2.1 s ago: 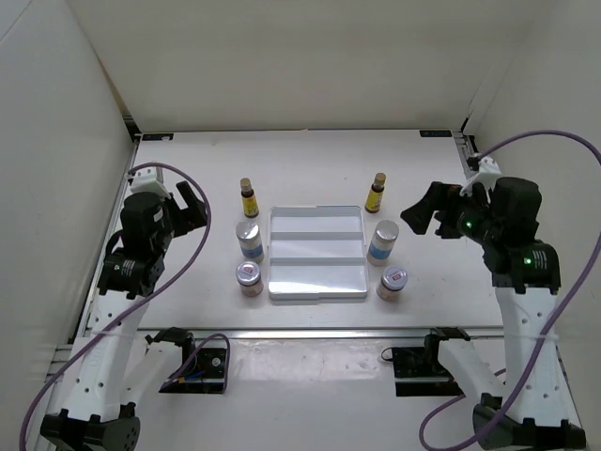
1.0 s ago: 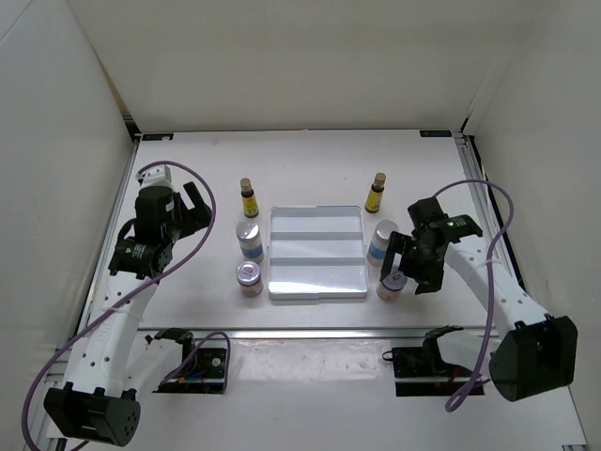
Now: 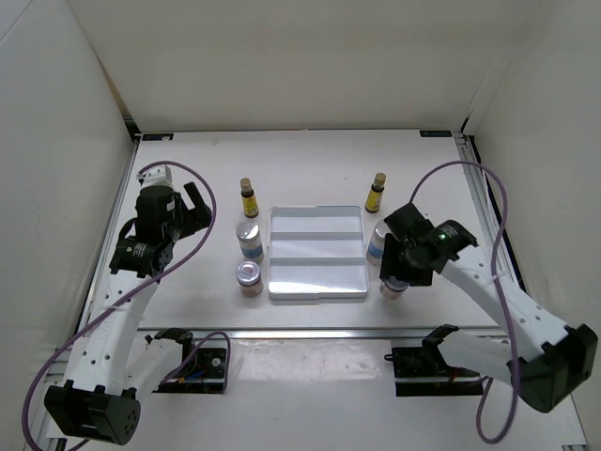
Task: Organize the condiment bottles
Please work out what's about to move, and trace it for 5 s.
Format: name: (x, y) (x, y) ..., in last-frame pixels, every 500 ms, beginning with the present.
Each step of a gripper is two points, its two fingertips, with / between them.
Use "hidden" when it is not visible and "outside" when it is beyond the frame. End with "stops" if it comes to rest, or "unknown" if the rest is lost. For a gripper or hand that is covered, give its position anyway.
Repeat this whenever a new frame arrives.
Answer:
short spice jar with silver lid: (393, 283) (350, 275) (344, 275) stops
short spice jar with silver lid: (249, 279) (249, 279) (249, 279) (249, 279) (249, 279) (249, 279) (248, 279) (260, 277) (279, 275) (287, 274) (287, 274)
robot's left gripper: (177, 221)/(208, 210) (177, 222)/(208, 210) (195, 231)/(225, 223) (234, 258)/(262, 257) (240, 266)/(269, 262) (228, 267)/(258, 263) (231, 280)/(259, 277) (239, 273)/(263, 272) (268, 272)/(293, 275) (272, 266)/(303, 270) (200, 219)/(237, 221)
robot's right gripper: (384, 278)/(409, 282) (339, 270)/(363, 270) (327, 273)/(357, 273) (326, 271)/(360, 272) (326, 272)/(359, 273) (325, 273)/(358, 274) (325, 273)/(358, 274) (325, 273)/(358, 274) (325, 273)/(358, 274) (327, 273)/(360, 274) (360, 238)/(396, 241)

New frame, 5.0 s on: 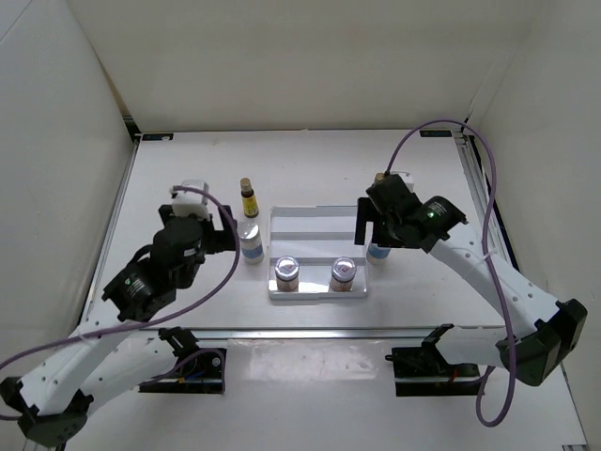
tall shaker with blue label: (380, 241) (380, 241) (381, 239) (365, 232) (352, 235) stops
tall shaker with blue label: (250, 241) (250, 241) (250, 241) (250, 241) (250, 241) (250, 241) (250, 241) (250, 241) (251, 239) (261, 229) (282, 223)
robot's left gripper: (200, 219)/(236, 221) (202, 229)/(237, 233) (203, 227)/(238, 232) (202, 227)/(237, 232) (203, 228)/(238, 233) (204, 229)/(239, 234) (203, 228)/(237, 232) (227, 215)/(258, 217) (238, 230)/(265, 231) (254, 209)/(277, 212) (272, 218)/(294, 221)
robot's right gripper: (360, 238)/(396, 241) (378, 236)/(413, 239) (376, 236)/(398, 238) (356, 230)/(379, 229) (342, 230)/(363, 227) (343, 225)/(364, 224) (340, 222)/(375, 222) (349, 238)/(384, 242) stops

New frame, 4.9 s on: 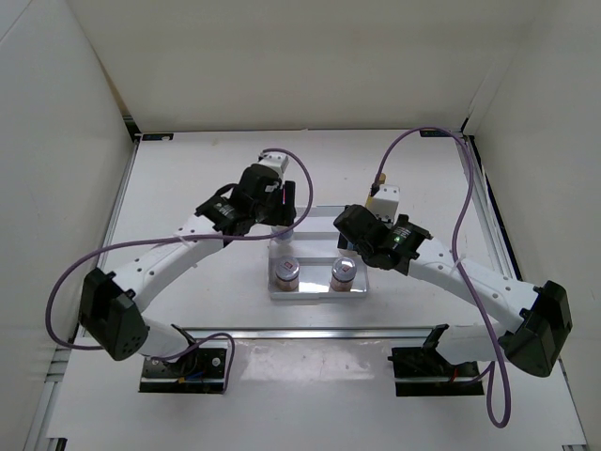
tall shaker with blue label: (282, 221) (283, 230) stops
small bottle with yellow label: (376, 193) (376, 193) (376, 193) (376, 193) (376, 193) (375, 193) (363, 186) (352, 203) (352, 209) stops
robot's left gripper: (272, 210)/(294, 213) (273, 220)/(300, 224) (242, 188)/(276, 192) (198, 213)/(232, 215) (200, 208)/(234, 210) (201, 207)/(235, 209) (202, 207)/(235, 209) (202, 208)/(236, 210) (203, 208)/(236, 211) (201, 184)/(233, 181) (214, 179)/(242, 176)
robot's right gripper: (350, 235)/(385, 241) (350, 235)/(385, 241) (352, 233)/(388, 239) (384, 169)/(416, 176) (369, 172)/(394, 176) (375, 178)/(384, 179) (366, 172)/(376, 173) (349, 188)/(359, 188) (339, 197)/(371, 197) (346, 197)/(381, 200) (355, 192)/(389, 196)

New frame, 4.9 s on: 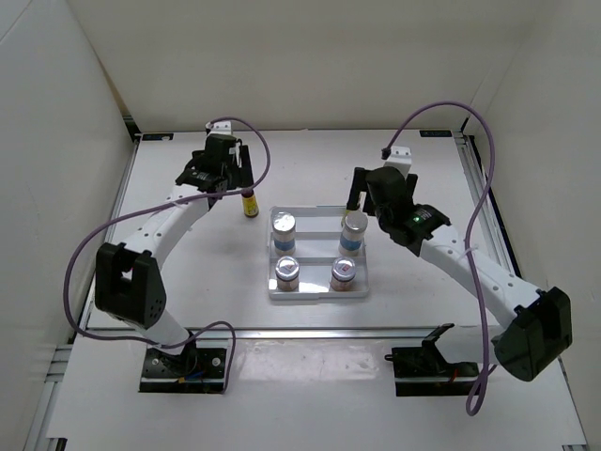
small bottle with yellow label: (249, 198) (249, 198) (247, 198) (246, 198) (246, 197) (244, 197) (261, 192) (279, 195) (282, 205) stops
robot's left gripper: (213, 179)/(244, 176) (223, 181)/(228, 180) (212, 179)/(241, 176) (220, 176)/(249, 173) (223, 175)/(249, 172) (233, 183)/(251, 182) (248, 178)/(259, 178) (273, 178)/(284, 179) (271, 192)/(291, 193) (237, 165)/(271, 166) (161, 235)/(198, 232)
robot's right gripper: (355, 193)/(390, 197) (359, 193)/(393, 197) (362, 194)/(396, 199) (363, 193)/(396, 199) (364, 194)/(396, 199) (371, 193)/(404, 200) (386, 192)/(420, 200) (388, 196)/(422, 204) (387, 196)/(421, 204) (373, 192)/(408, 193) (370, 241)/(402, 242)

